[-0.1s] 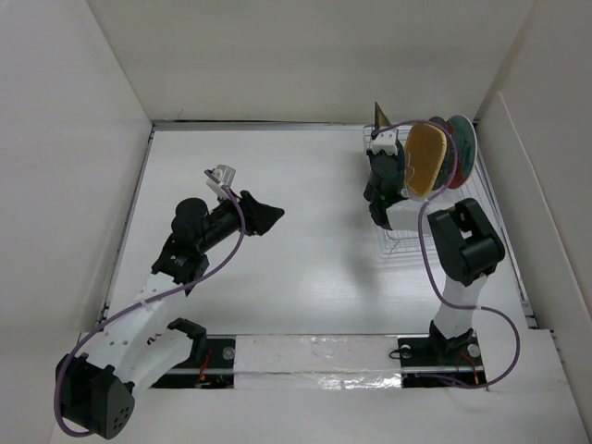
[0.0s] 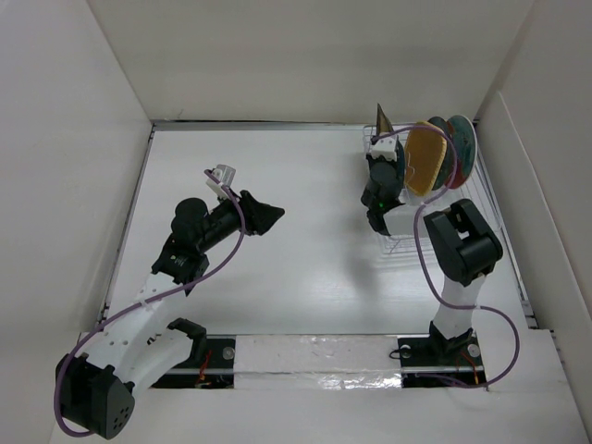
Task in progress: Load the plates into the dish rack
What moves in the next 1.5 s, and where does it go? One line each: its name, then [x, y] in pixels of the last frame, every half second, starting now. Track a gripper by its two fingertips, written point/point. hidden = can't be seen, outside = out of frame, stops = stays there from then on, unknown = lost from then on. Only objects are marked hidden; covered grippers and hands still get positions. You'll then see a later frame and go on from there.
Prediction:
robot's right gripper: [393, 152]/[396, 152] [392, 154]/[407, 157] [388, 158]/[412, 164] [380, 136]/[412, 140]

